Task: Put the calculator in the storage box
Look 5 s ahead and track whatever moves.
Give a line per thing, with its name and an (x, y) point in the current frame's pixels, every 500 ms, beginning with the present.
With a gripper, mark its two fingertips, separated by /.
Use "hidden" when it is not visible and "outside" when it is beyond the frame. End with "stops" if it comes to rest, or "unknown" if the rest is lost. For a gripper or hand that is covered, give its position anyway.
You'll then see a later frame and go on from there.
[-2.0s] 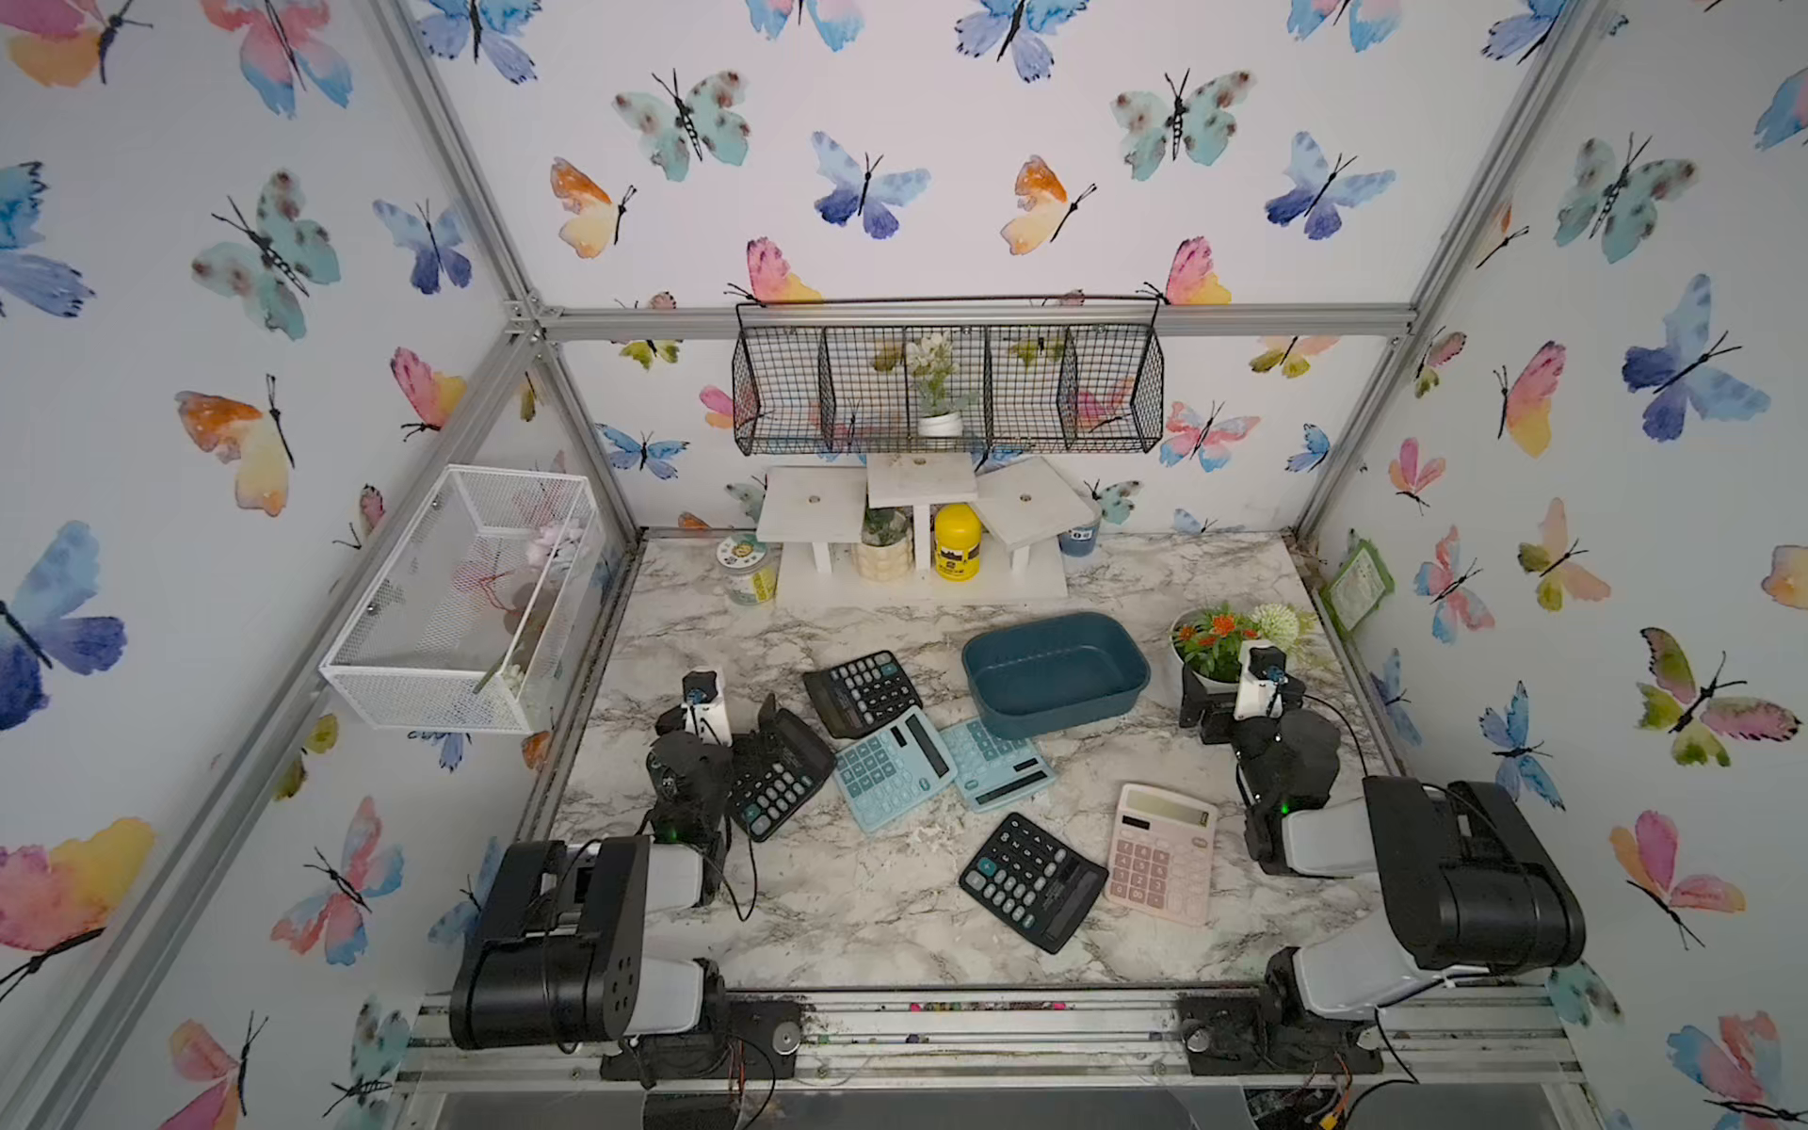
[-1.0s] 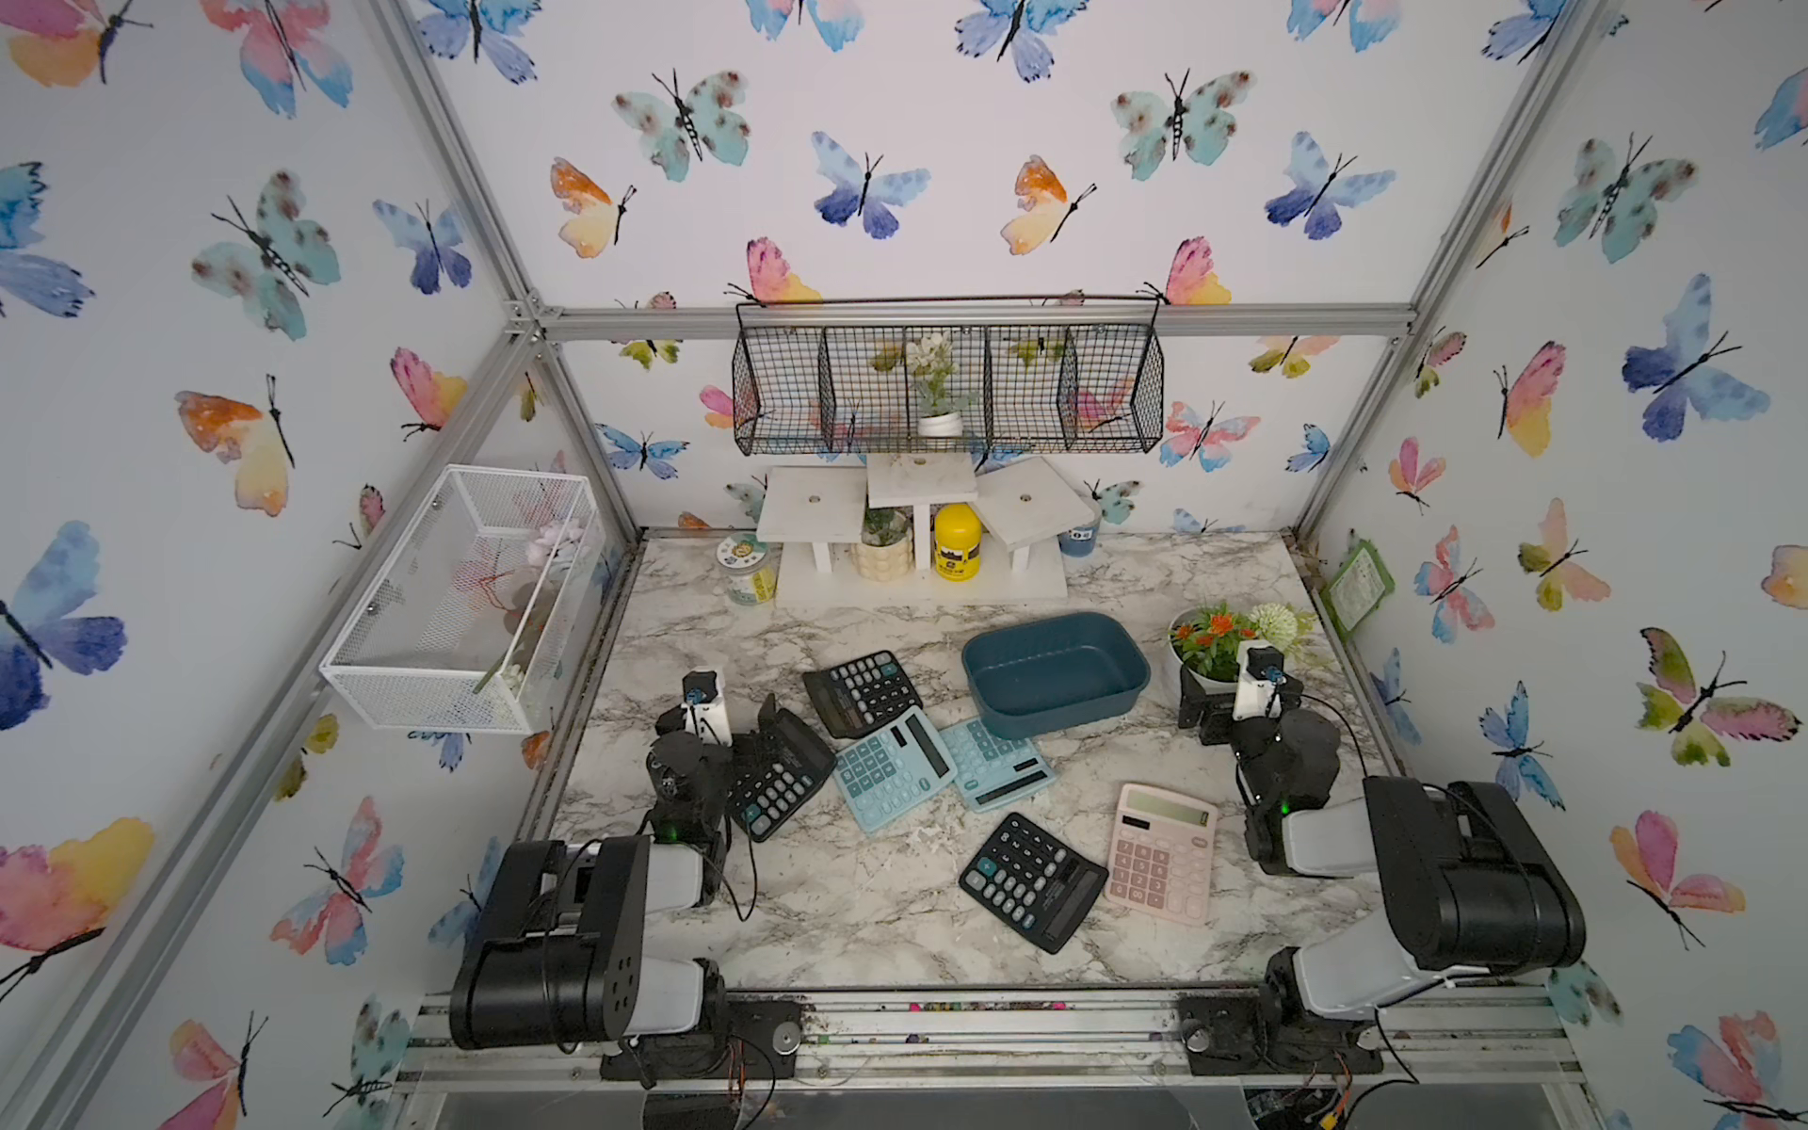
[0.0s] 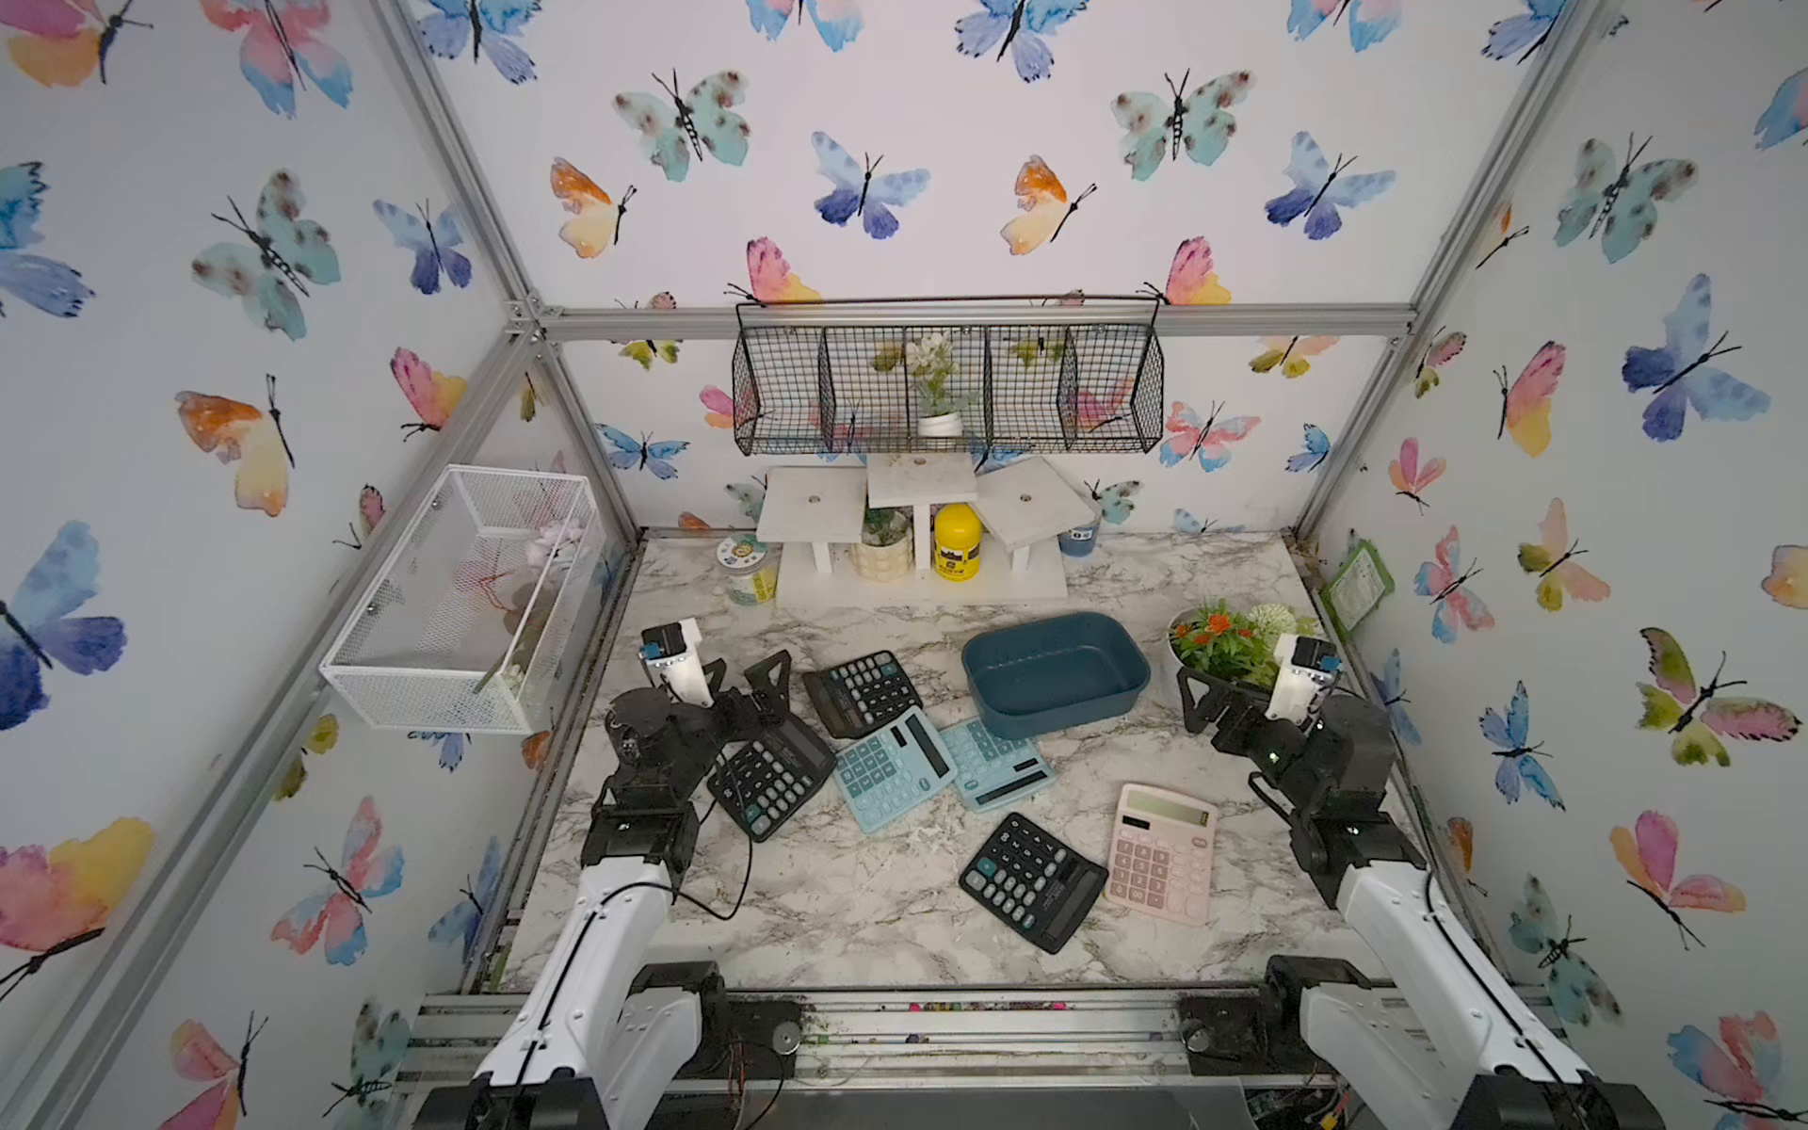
black calculator: (771, 774) (771, 774) (771, 774) (771, 774) (725, 778) (698, 780) stops
light blue calculator: (896, 768) (896, 768) (896, 768) (893, 768) (833, 790) (797, 802) stops
light blue calculator: (992, 757) (992, 757) (992, 757) (983, 757) (920, 768) (881, 774) stops
robot's left gripper: (726, 663)/(788, 654) (751, 687)/(801, 668) (751, 696)/(798, 679) (750, 693)/(797, 677) (748, 689)/(796, 675) (744, 685)/(792, 672) (809, 674)/(856, 663) (873, 670)/(925, 664) (877, 670)/(929, 665) (871, 676)/(925, 668) (851, 677)/(909, 667)
robot's right gripper: (1184, 671)/(1235, 683) (1139, 704)/(1177, 716) (1054, 721)/(1092, 726) (981, 756)/(1022, 750) (896, 772)/(937, 754) (913, 727)/(966, 704) (1083, 669)/(1141, 673) (1159, 675)/(1217, 692) (1138, 660)/(1188, 674) (1110, 679)/(1141, 685) (1111, 706)/(1128, 709)

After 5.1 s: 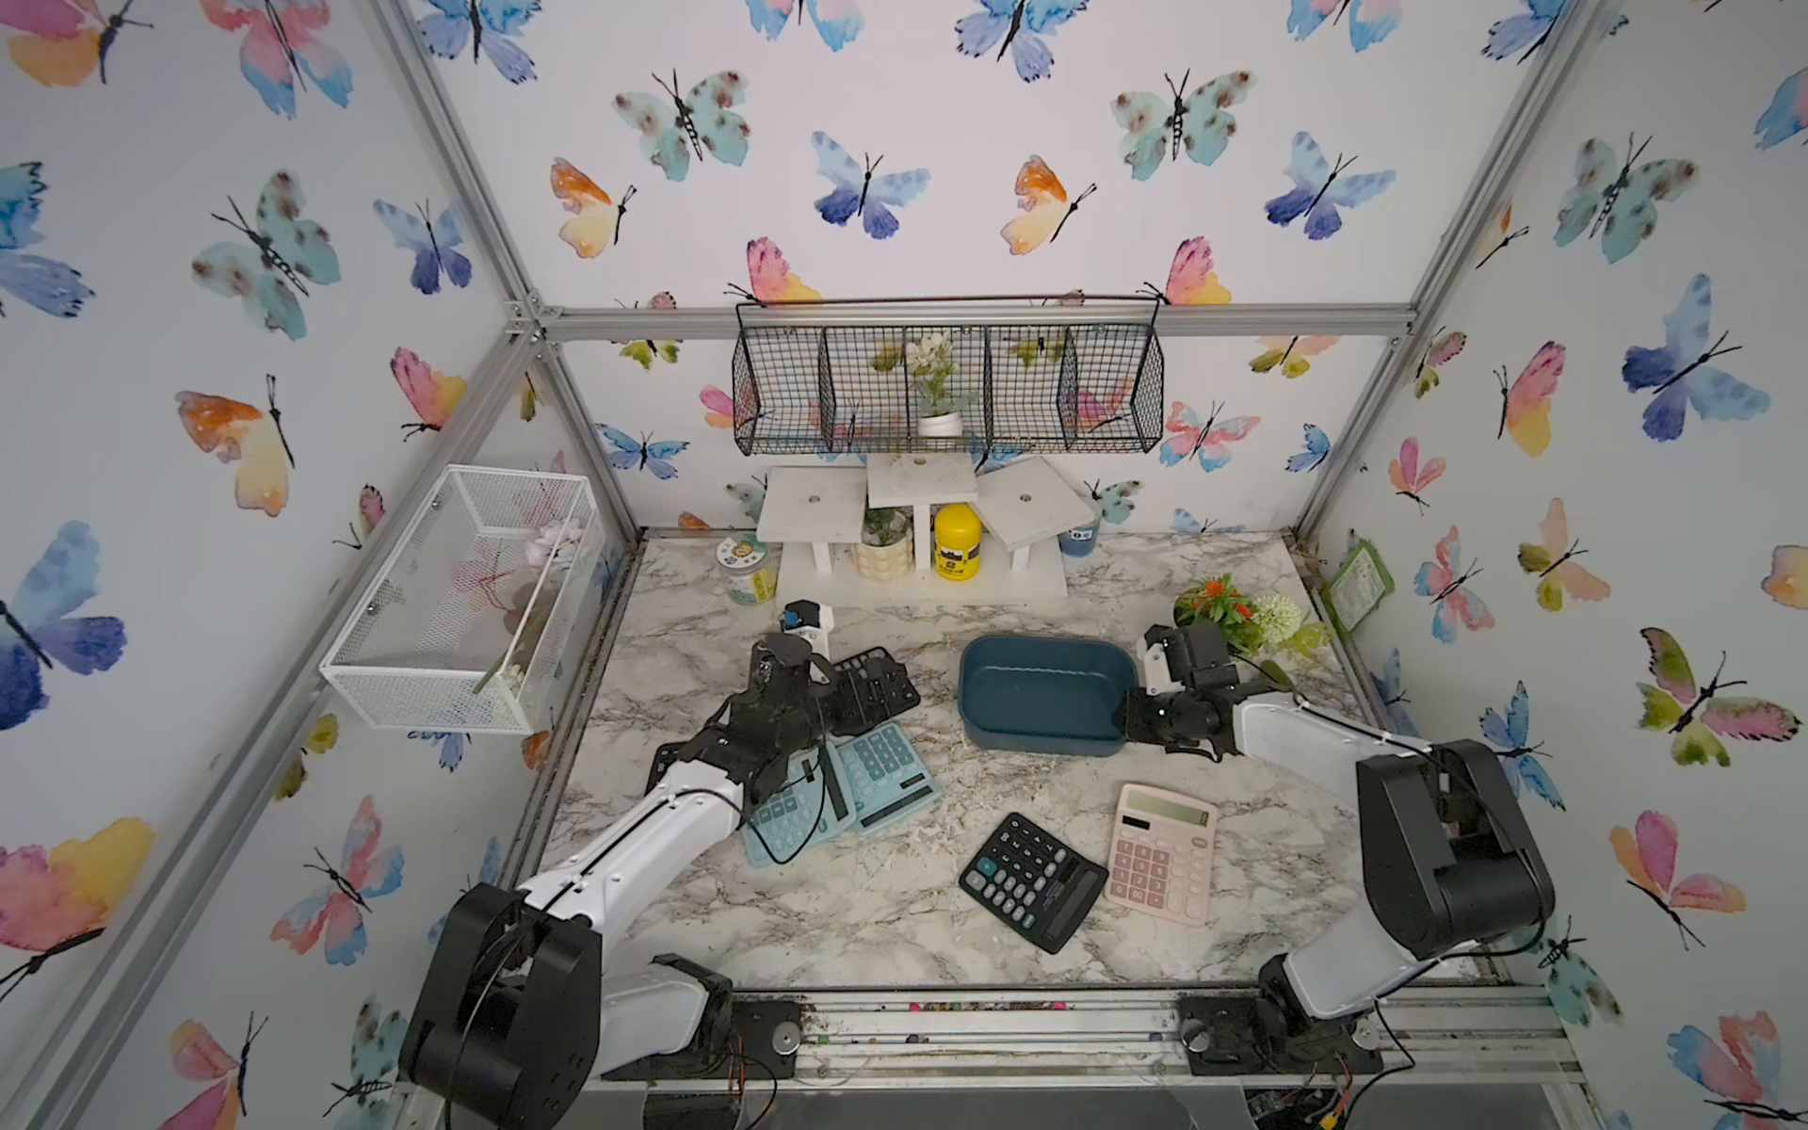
dark teal storage box: (1048, 692) (1039, 724) (1034, 740) stops
black calculator: (862, 689) (862, 689) (862, 689) (862, 689) (862, 682) (862, 672) (907, 706) (952, 740) (954, 747) (962, 746) (983, 740)
robot's left gripper: (844, 681)/(904, 670) (776, 689)/(831, 658) (799, 694)/(833, 671) (808, 706)/(829, 691) (821, 675)/(826, 671) (821, 666)/(826, 661) (874, 628)/(880, 623) (893, 655)/(899, 649) (897, 666)/(904, 660) (879, 685)/(928, 636) (790, 640)/(846, 576)
robot's right gripper: (1113, 713)/(1130, 715) (1104, 758)/(1122, 760) (1102, 753)/(1135, 754) (1103, 747)/(1137, 749) (1104, 745)/(1139, 747) (1089, 728)/(1139, 725) (975, 727)/(1035, 689) (905, 722)/(953, 685) (920, 700)/(939, 686) (929, 703)/(937, 698) (978, 710)/(986, 708)

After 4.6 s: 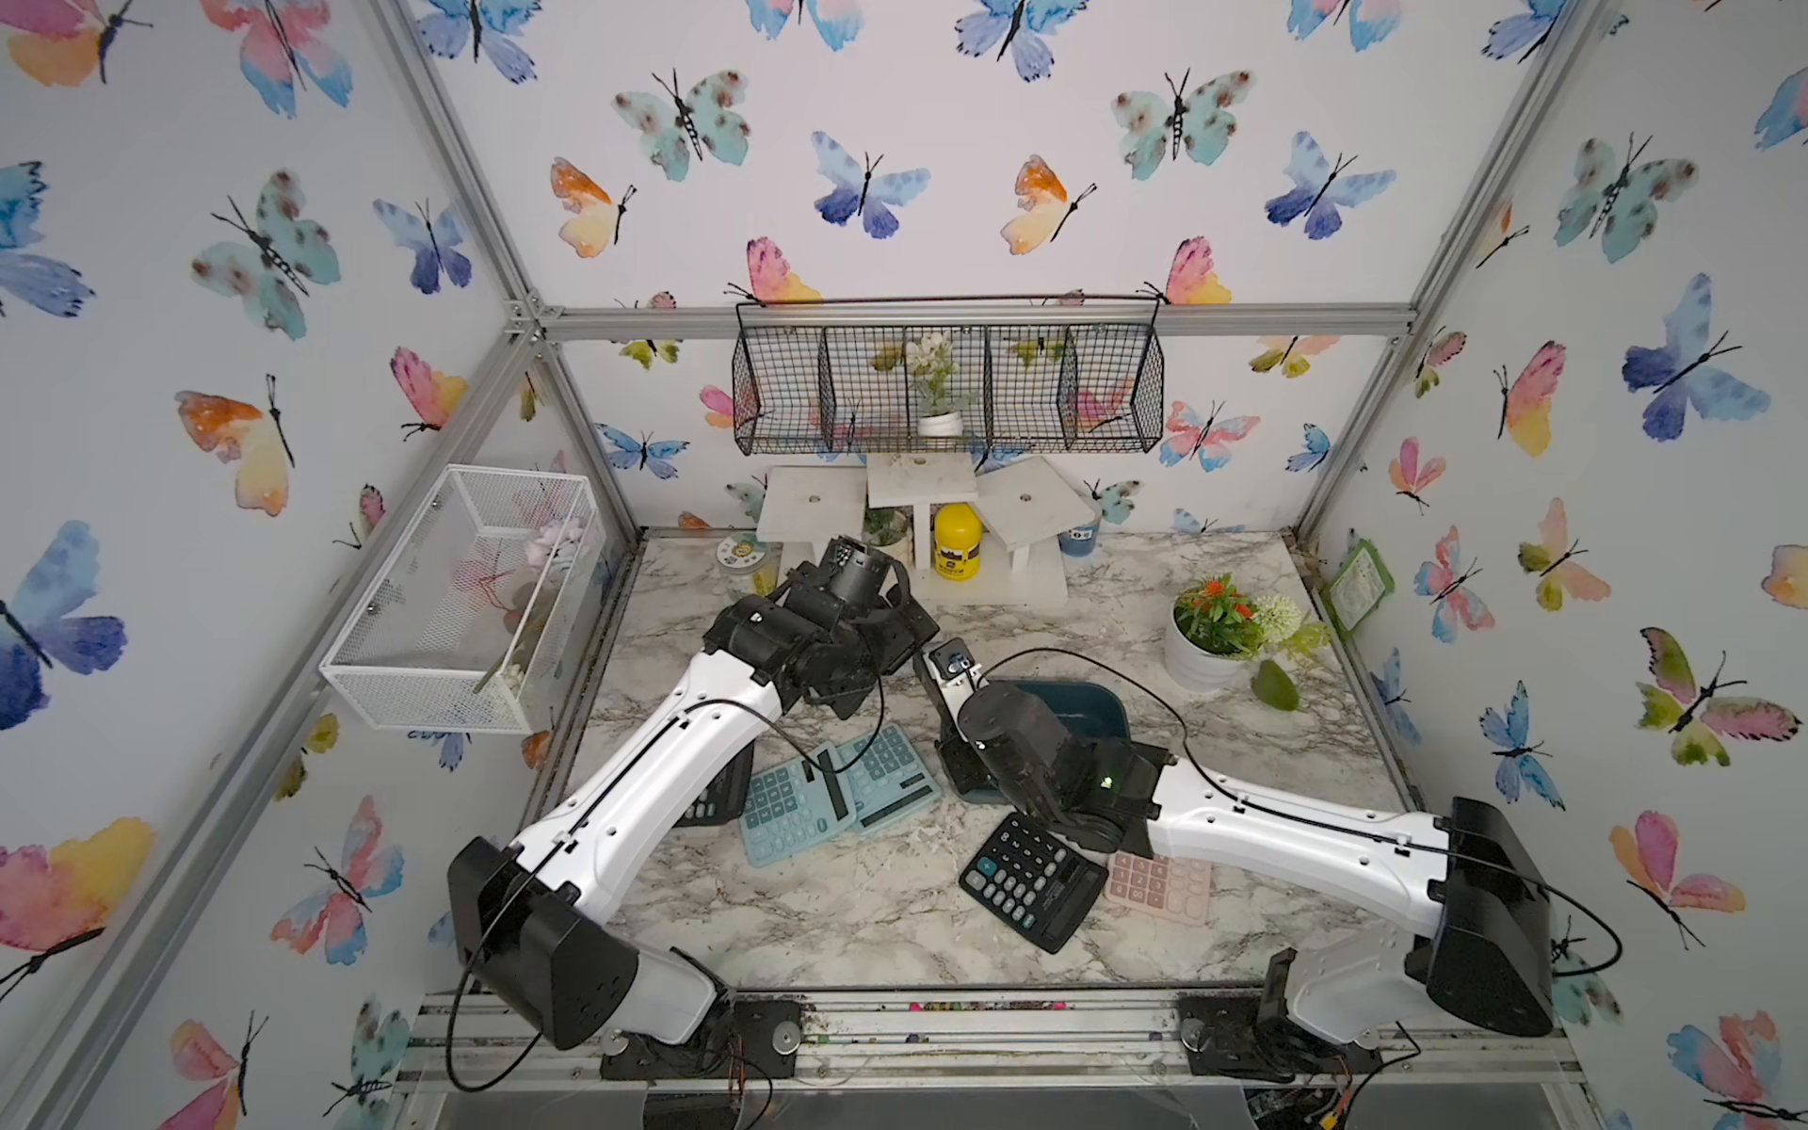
black calculator: (963, 746) (988, 738) (1010, 728) (1014, 718) (1012, 734) (1014, 742) stops
robot's left gripper: (868, 682)/(926, 625) (783, 646)/(840, 583) (785, 669)/(848, 615) (783, 673)/(848, 622) (786, 679)/(850, 629) (786, 677)/(850, 628) (781, 711)/(846, 663) (776, 755)/(841, 712) (804, 773)/(857, 735) (824, 771)/(867, 738) (836, 787)/(866, 767)
robot's right gripper: (941, 705)/(949, 700) (990, 720)/(998, 718) (1014, 720)/(1020, 721) (1017, 712)/(1023, 714) (1003, 724)/(1018, 732) (999, 746)/(1037, 759) (980, 737)/(1023, 741) (967, 740)/(1030, 736) (998, 731)/(1063, 727) (998, 707)/(1063, 700) (1017, 709)/(1081, 700)

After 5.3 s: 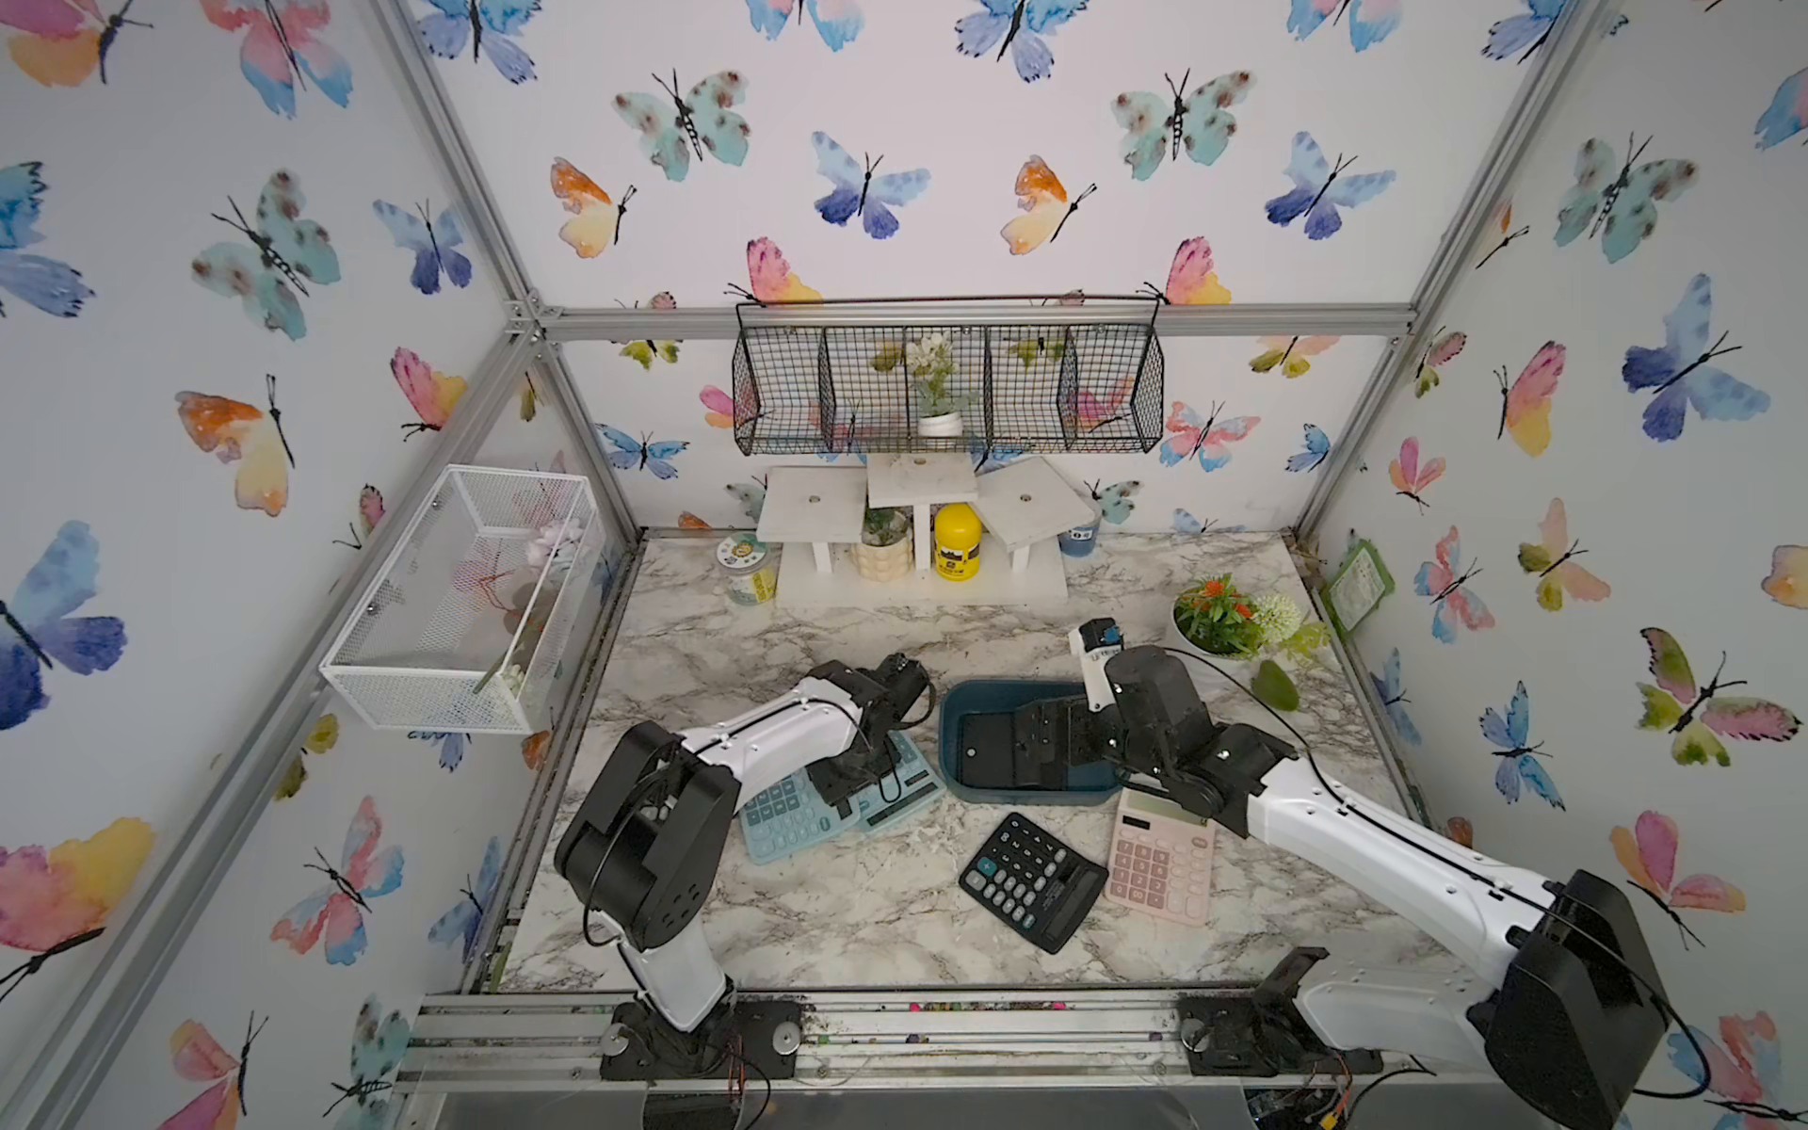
light blue calculator: (794, 802) (791, 808) (831, 771) (867, 746) (922, 718) (1003, 700) (1038, 718) (1052, 733) stops
robot's left gripper: (832, 791)/(863, 773) (831, 788)/(844, 781) (838, 753)/(843, 751) (871, 680)/(877, 677) (934, 676)/(940, 674) (997, 690)/(1001, 688) (1023, 703)/(1027, 700) (1036, 726)/(1039, 723) (1041, 724)/(1044, 722) (1011, 750)/(1030, 740) (999, 755)/(1030, 741)
robot's right gripper: (1020, 709)/(1083, 699) (1019, 714)/(1082, 703) (1023, 709)/(1086, 699) (1042, 698)/(1109, 693) (1070, 690)/(1140, 691) (1081, 683)/(1153, 685) (1081, 691)/(1153, 692) stops

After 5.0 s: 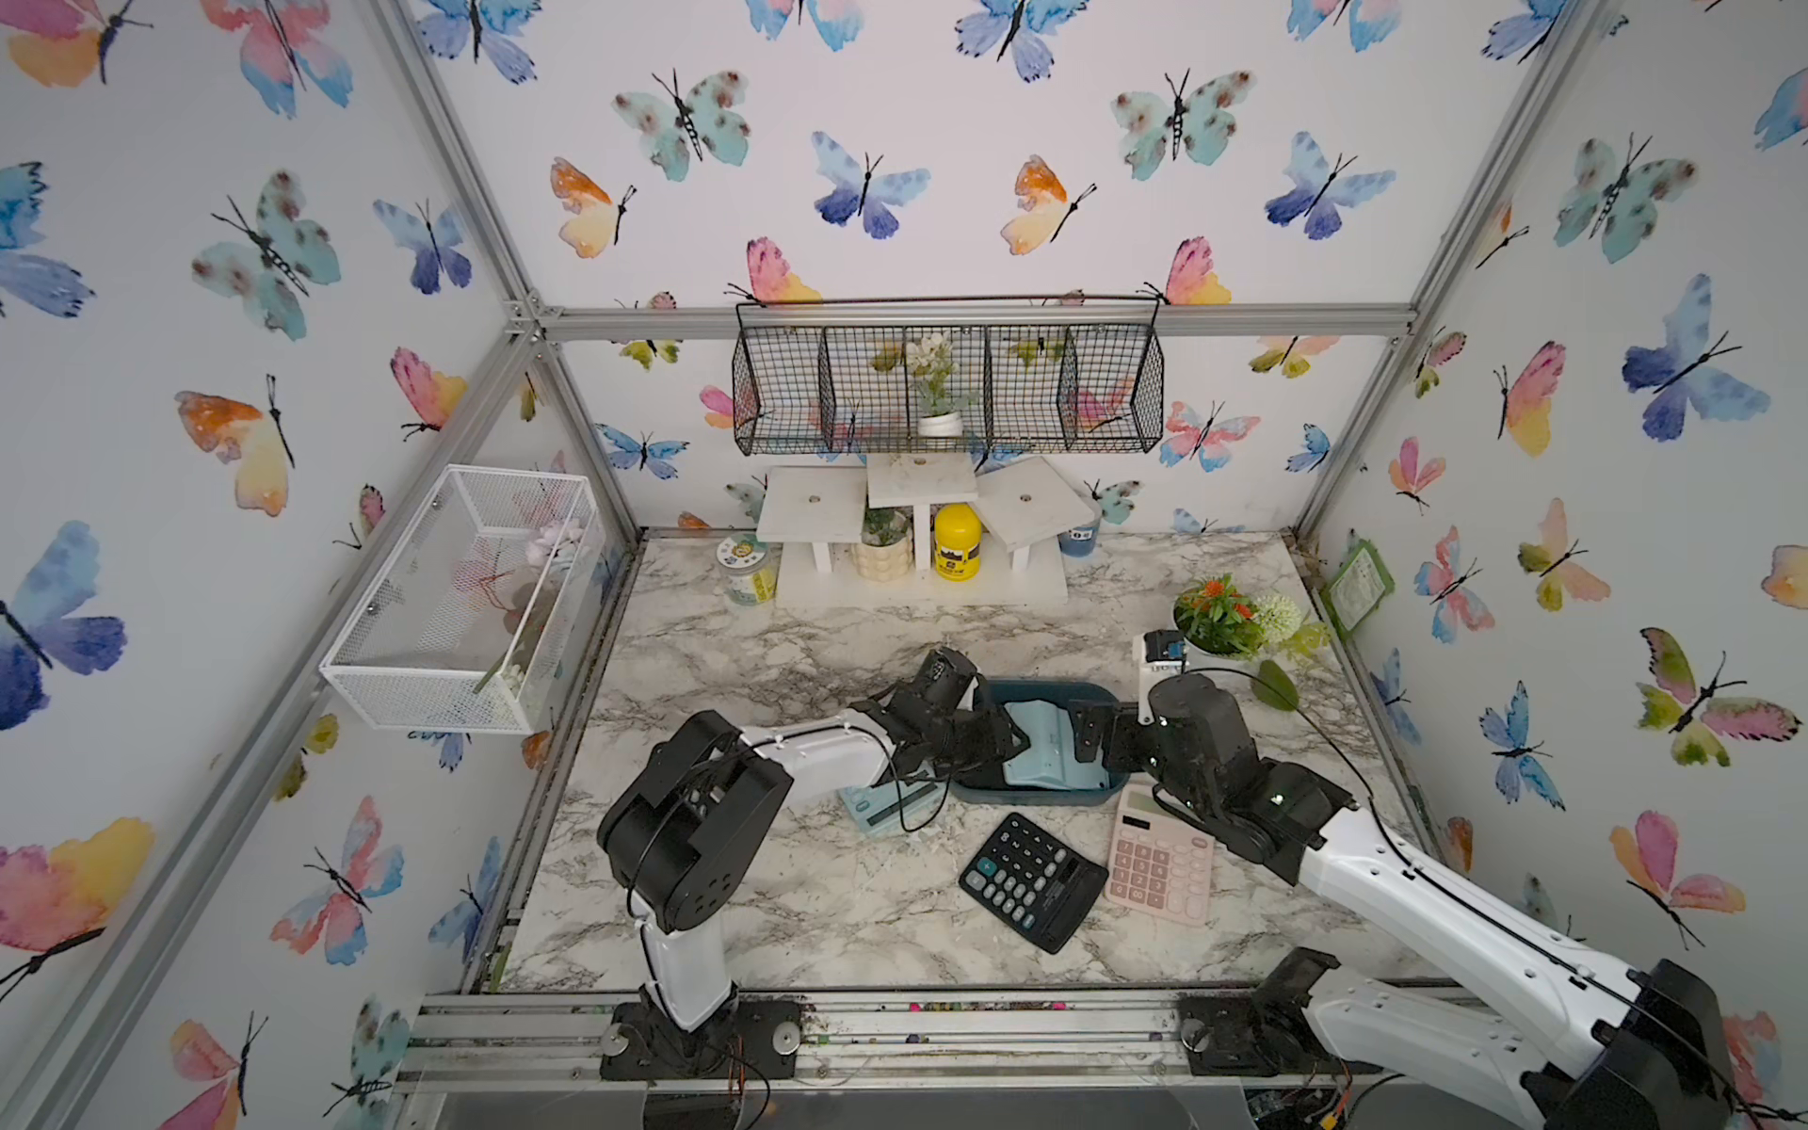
light blue calculator: (884, 777) (884, 777) (884, 777) (884, 777) (884, 777) (884, 776) (878, 770) (869, 757) (878, 746) (924, 717) (994, 710)
robot's left gripper: (999, 755)/(1030, 741) (949, 728)/(1012, 709) (853, 699)/(921, 676) (800, 707)/(869, 679) (771, 726)/(837, 699) (770, 736)/(836, 711) (754, 738)/(819, 712) (739, 737)/(804, 710) (707, 731)/(771, 703) stops
robot's right gripper: (1072, 702)/(1143, 701) (1061, 717)/(1129, 710) (1015, 743)/(1070, 715) (954, 805)/(992, 741) (927, 825)/(951, 749) (903, 817)/(910, 753) (894, 811)/(896, 771) (877, 775)/(878, 766) (881, 765)/(885, 756) (918, 741)/(924, 734) (1003, 712)/(1008, 710)

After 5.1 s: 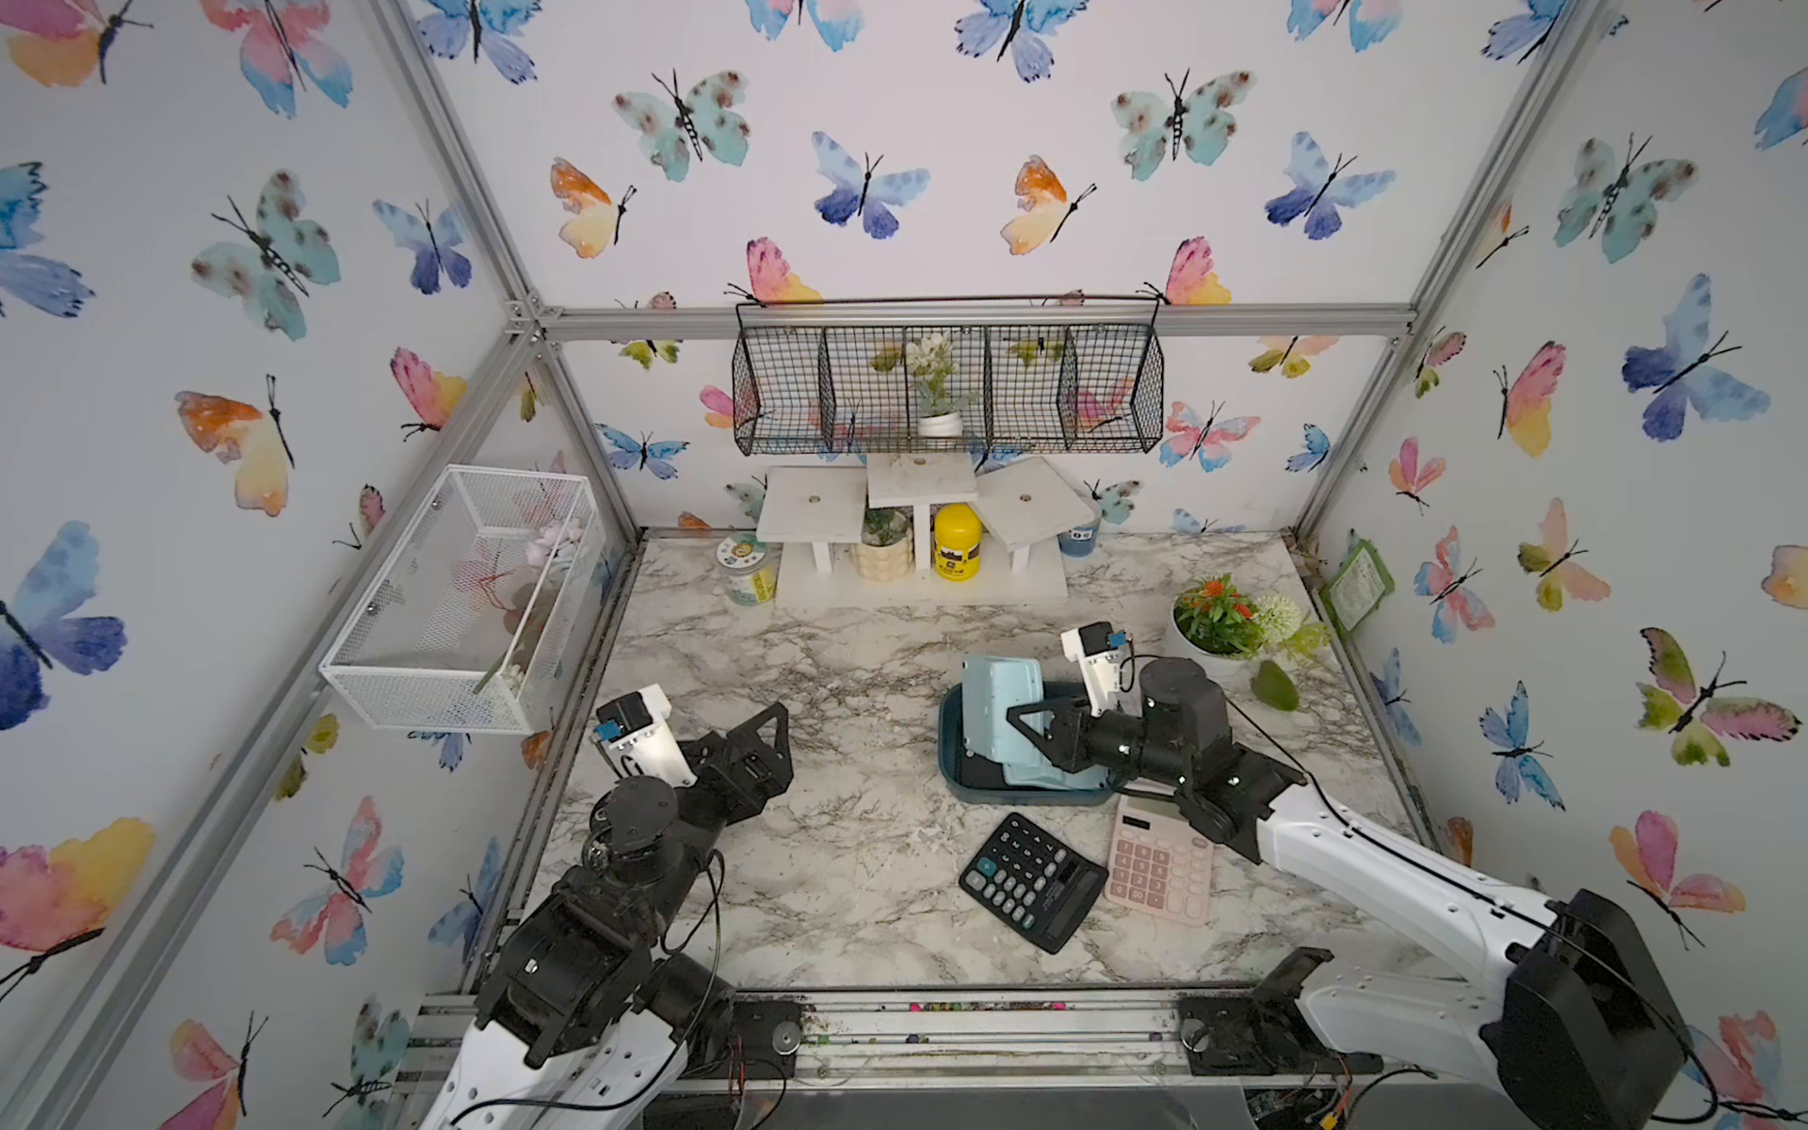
robot's left gripper: (720, 738)/(784, 709) (724, 741)/(788, 711) (726, 742)/(790, 713) (730, 740)/(795, 710) (737, 738)/(802, 706) (750, 742)/(816, 709) (756, 754)/(825, 721) (727, 769)/(799, 734) (717, 777)/(783, 745) (717, 781)/(762, 762) (715, 762)/(721, 760)
robot's right gripper: (1009, 713)/(1014, 711) (1012, 718)/(1015, 719) (1009, 729)/(1012, 732) (1006, 733)/(1008, 735) (1007, 729)/(1018, 734) (1025, 718)/(1041, 720) (1040, 717)/(1065, 720) (1043, 715)/(1097, 714) (1065, 715)/(1119, 706) (1079, 725)/(1133, 712) (1079, 729)/(1134, 714)

